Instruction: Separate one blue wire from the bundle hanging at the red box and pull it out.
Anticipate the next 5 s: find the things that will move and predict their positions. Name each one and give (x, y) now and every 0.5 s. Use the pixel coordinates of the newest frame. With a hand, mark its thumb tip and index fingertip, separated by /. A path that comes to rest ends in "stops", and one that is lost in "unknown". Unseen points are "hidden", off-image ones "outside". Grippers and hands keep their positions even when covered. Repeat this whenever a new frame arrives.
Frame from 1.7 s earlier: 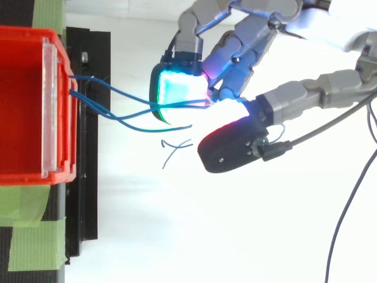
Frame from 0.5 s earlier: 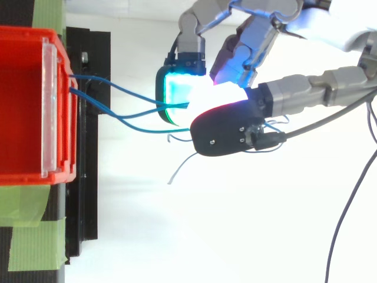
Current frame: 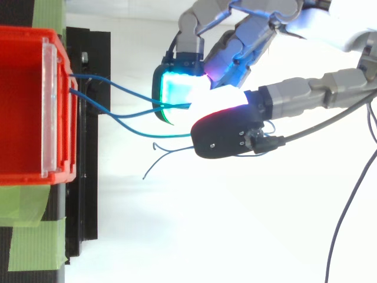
blue wire: (173, 107) (179, 108) (183, 109) (193, 105) (192, 104) (176, 110) (183, 109) (186, 109) (188, 109) (179, 109) (172, 109)
blue wire: (168, 121) (170, 121) (170, 120) (165, 129) (164, 135) (168, 128) (168, 127) (169, 125) (170, 125) (168, 127) (163, 130)
blue wire: (163, 133) (142, 135) (126, 135) (127, 136) (123, 139) (121, 138) stops
robot hand: (193, 126)/(183, 120) (193, 128)/(183, 121) (193, 132)/(184, 122) (199, 144)/(184, 122) (203, 155)/(184, 122) (205, 151)/(183, 122) (204, 133)/(184, 122) (193, 122)/(185, 123) (191, 122)/(186, 123) (192, 126)/(185, 124) (193, 135)/(184, 125)

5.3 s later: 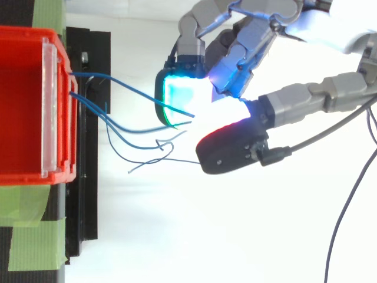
blue wire: (171, 110) (170, 115) (169, 118) (167, 121) (165, 123) (156, 119) (148, 114) (138, 115) (139, 123) (144, 133) (149, 141)
blue wire: (158, 133) (130, 141) (109, 147) (116, 146) (123, 144) (121, 146) (119, 148) stops
robot hand: (196, 143)/(184, 125) (201, 154)/(183, 125) (205, 162)/(182, 125) (199, 151)/(182, 127) (194, 140)/(181, 128) (196, 139)/(181, 131) (198, 138)/(181, 134) (199, 137)/(181, 135) (201, 141)/(185, 139) (208, 160)/(196, 155) (216, 180)/(207, 172)

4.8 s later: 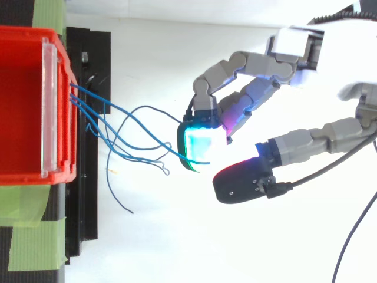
blue wire: (147, 139) (151, 144) (155, 150) (159, 153) (161, 151) (163, 149) stops
blue wire: (119, 145) (116, 153) (113, 162) (111, 167) (110, 169) (109, 170) stops
blue wire: (121, 135) (122, 143) (123, 151) (124, 157) (124, 159) stops
robot hand: (213, 175)/(203, 167) (221, 188)/(213, 179) (230, 202)/(223, 191) (238, 209)/(230, 198) (243, 206)/(235, 195) (248, 203)/(240, 192) stops

